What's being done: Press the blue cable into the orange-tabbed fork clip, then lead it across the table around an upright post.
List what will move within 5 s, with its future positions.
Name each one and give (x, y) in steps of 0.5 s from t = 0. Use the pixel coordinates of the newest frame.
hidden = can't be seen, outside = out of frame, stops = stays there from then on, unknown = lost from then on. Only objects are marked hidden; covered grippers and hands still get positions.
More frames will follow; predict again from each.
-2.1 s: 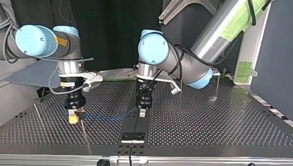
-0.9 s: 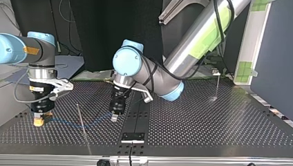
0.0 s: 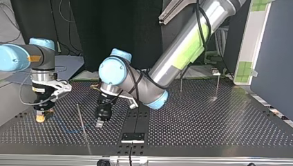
blue cable: (91, 124) (93, 119) (96, 114) (98, 111) (98, 108) (100, 102) (102, 97) (104, 93) (105, 92) (107, 91) (109, 91)
robot's left gripper: (99, 126) (101, 121) (104, 115) (107, 113) (106, 109) (108, 103) (109, 103) (110, 102) (110, 100) stops
robot's right gripper: (44, 116) (48, 112) (55, 106) (62, 100) (64, 91) (65, 79) (73, 64) (74, 62) (72, 63) (75, 61) (77, 59)

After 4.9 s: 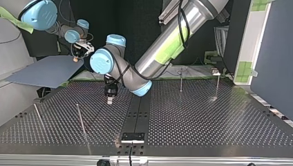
blue cable: (108, 92) (110, 90) (112, 83) (112, 77) (113, 70) (115, 64) (115, 59) (113, 57) (113, 55) stops
robot's left gripper: (111, 100) (113, 97) (114, 89) (113, 80) (102, 84) (96, 103) (91, 106) (86, 104) (87, 102) (92, 100) (94, 100)

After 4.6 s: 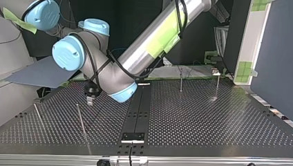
blue cable: (113, 54) (113, 54) (113, 53) (113, 52) (113, 52) (113, 52) (113, 53) (112, 58) (110, 66) (105, 72) (101, 75)
robot's left gripper: (93, 100) (93, 100) (92, 100) (97, 100) (97, 100) (97, 100) (98, 98) (97, 98) (104, 95) (112, 90) (114, 91)
robot's right gripper: (80, 60) (80, 60) (81, 60) (81, 60) (81, 61) (81, 60) (81, 60) (78, 66) (80, 80) (75, 87) (65, 90)

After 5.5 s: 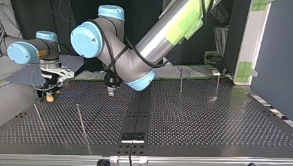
blue cable: (98, 76) (94, 77) (95, 76) (98, 76) (99, 79) (101, 81) (103, 83) (104, 84) (105, 85) (105, 87) (103, 91)
robot's left gripper: (114, 91) (114, 91) (116, 89) (114, 83) (113, 88) (98, 90) (98, 78) (97, 78) (99, 84) (99, 92) (95, 106)
robot's right gripper: (53, 96) (38, 102) (47, 97) (53, 97) (57, 98) (61, 99) (63, 99) (64, 99) stops

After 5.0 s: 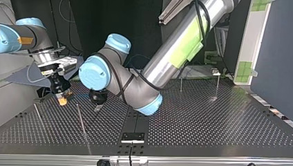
blue cable: (103, 91) (103, 91) (104, 95) (102, 102) (100, 109) (98, 115) (94, 123) (94, 121) (94, 119) (96, 115) (99, 114)
robot's left gripper: (95, 106) (98, 105) (109, 104) (115, 110) (117, 117) (110, 122) (107, 130) (104, 129) (103, 122) (106, 115) (107, 114)
robot's right gripper: (66, 99) (66, 99) (66, 99) (64, 99) (56, 103) (43, 106) (37, 111) (32, 116) (38, 115) (49, 109) (61, 98)

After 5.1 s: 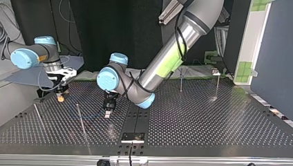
robot's left gripper: (108, 114) (112, 114) (113, 114) (114, 114) (115, 114) (115, 114) (116, 114) (117, 110) (122, 105) (127, 105) (129, 106)
robot's right gripper: (64, 97) (70, 88) (75, 82) (77, 76) (82, 70) (84, 65) (85, 64) stops

